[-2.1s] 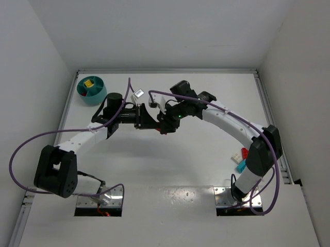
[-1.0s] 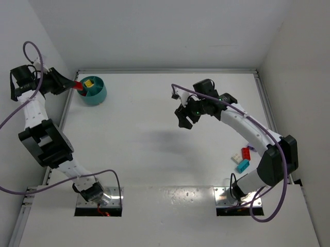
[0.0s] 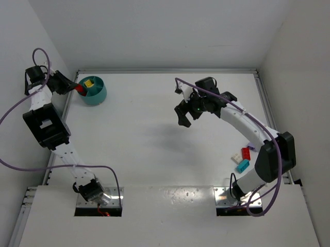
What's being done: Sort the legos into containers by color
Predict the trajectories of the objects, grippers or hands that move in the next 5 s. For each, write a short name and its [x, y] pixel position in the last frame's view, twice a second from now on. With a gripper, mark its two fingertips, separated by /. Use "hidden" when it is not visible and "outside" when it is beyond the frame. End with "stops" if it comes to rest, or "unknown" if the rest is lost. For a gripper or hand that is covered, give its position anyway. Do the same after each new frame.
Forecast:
red lego brick: [246, 154] [246, 154] [246, 154] [246, 154] [246, 154] [246, 154] [246, 154] [246, 154] [242, 151] [230, 148] [226, 146]
robot's left gripper: [75, 87]/[77, 85] [72, 90]/[82, 80] [86, 60]/[105, 64] [105, 90]/[121, 97] [107, 95]/[122, 102] [105, 91]/[120, 96] [104, 92]/[119, 94] [106, 91]/[120, 92] [105, 90]/[119, 91] [104, 91]/[118, 92] [97, 97]/[112, 98]
robot's right gripper: [179, 122]/[190, 109] [184, 120]/[196, 109] [216, 141]/[229, 127] [237, 160]/[243, 148] [246, 153]/[253, 146] [242, 155]/[252, 152] [241, 155]/[251, 153] [242, 158]/[250, 157] [241, 154]/[246, 154] [230, 150]/[235, 148] [226, 151]/[230, 149]

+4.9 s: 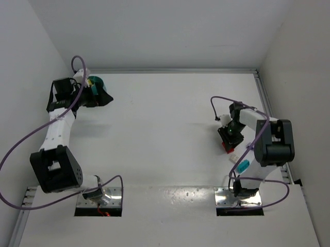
red lego brick: [227, 147] [217, 140] [174, 128] [155, 124] [151, 123] [151, 122] [113, 95] [85, 89] [79, 88] [77, 85] [74, 81]
robot's left gripper: [99, 99]/[113, 98] [107, 108]/[119, 110] [138, 117]/[142, 118] [148, 115]/[152, 113] [150, 118]/[153, 116] [150, 118]/[151, 117] [114, 94]/[117, 93] [76, 89]/[79, 87] [74, 84]/[77, 82] [73, 80]/[76, 78] [71, 78]/[74, 76]
robot's right gripper: [227, 150]/[232, 148] [219, 142]/[224, 140] [171, 125]/[172, 120] [158, 128]/[159, 123] [153, 125]/[155, 120] [154, 124]/[156, 119] [172, 123]/[177, 110] [187, 128]/[194, 117] [185, 128]/[191, 118] stops

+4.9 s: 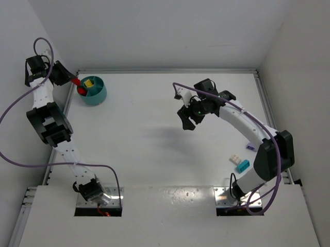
red lego brick: [75, 81] [74, 82] [76, 85] [80, 86] [81, 89] [82, 90] [82, 90] hidden hidden hidden hidden
robot's left gripper: [71, 79]/[74, 77] [71, 82]/[74, 80] [71, 82]/[74, 80] [77, 82]/[80, 81] [76, 86]/[80, 84] [72, 87]/[84, 81] [77, 68]/[96, 70] [107, 95]/[120, 102] [115, 103]/[126, 110] [118, 104]/[128, 110] [119, 106]/[129, 111]
robot's right gripper: [184, 127]/[191, 118] [183, 127]/[190, 117] [183, 127]/[190, 117] [183, 127]/[190, 118] [183, 127]/[189, 118] [184, 125]/[190, 116] [221, 144]/[230, 137] [254, 137]/[265, 130] [253, 145]/[263, 138] [252, 147]/[260, 139] [250, 149]/[256, 142]

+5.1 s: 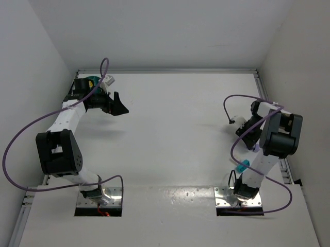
purple lego brick: [251, 147] hidden [165, 120] [154, 125] [152, 127] [152, 126] [150, 125] [149, 125] [144, 118] hidden [67, 79]
robot's left gripper: [119, 106]/[129, 111] [119, 106]/[128, 109] [134, 117]/[143, 129] [145, 121]/[151, 136] [147, 120]/[152, 133] [148, 116]/[153, 129] [149, 116]/[154, 130] [151, 120]/[154, 128] [150, 119]/[152, 126] [115, 94]/[120, 97] [70, 72]/[75, 69]
robot's right gripper: [249, 149]/[253, 144] [232, 137]/[234, 135] [170, 122]/[171, 121] [153, 126]/[153, 127] [151, 127]/[151, 129] [151, 127]/[151, 129] [150, 126]/[150, 128] [149, 126]/[149, 127] [149, 123]/[149, 127] [179, 94]/[180, 100] [187, 105]/[196, 106]

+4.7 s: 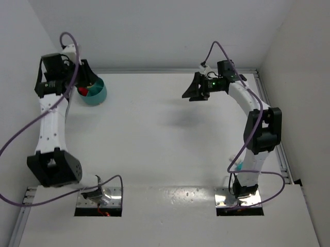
purple lego brick: hidden [67, 79] [75, 79] [81, 79] [84, 78] [87, 77] hidden hidden hidden hidden hidden
robot's left gripper: [91, 78]/[97, 77] [67, 80]/[70, 76] [74, 80]/[76, 75] [82, 80]/[84, 75] [83, 79]/[85, 74] [83, 80]/[86, 73] [81, 79]/[84, 73] [82, 56]/[100, 62] [112, 78]/[127, 87] [118, 81]/[134, 90] [118, 95]/[133, 103]
robot's right gripper: [183, 96]/[189, 100] [188, 108]/[196, 108] [188, 111]/[197, 112] [188, 112]/[196, 113] [188, 112]/[196, 112] [188, 112]/[196, 113] [190, 113]/[199, 113] [236, 137]/[249, 133] [259, 151]/[271, 149] [254, 153]/[263, 152] [252, 148]/[256, 147]

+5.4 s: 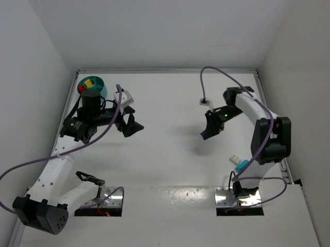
purple lego brick: [203, 135] [172, 131] [165, 135] [164, 137] [163, 138] [163, 138] [153, 132] [118, 99] [79, 75] [76, 73] [79, 76]
robot's left gripper: [135, 111]/[144, 126] [153, 129]/[153, 149] [161, 125]/[162, 144] [163, 124]/[165, 143] [166, 129]/[167, 145] [167, 133]/[167, 144] [158, 131]/[160, 140] [109, 86]/[117, 88] [77, 82]/[82, 77] [74, 71]/[77, 66] [78, 78]/[81, 73]
robot's right gripper: [204, 138]/[205, 137] [172, 135]/[171, 135] [166, 139]/[166, 139] [165, 141]/[164, 142] [164, 143]/[163, 144] [163, 143]/[163, 143] [169, 132]/[168, 132] [184, 122]/[187, 119] [184, 120]/[188, 118] [184, 122]/[187, 120] [183, 123]/[186, 121]

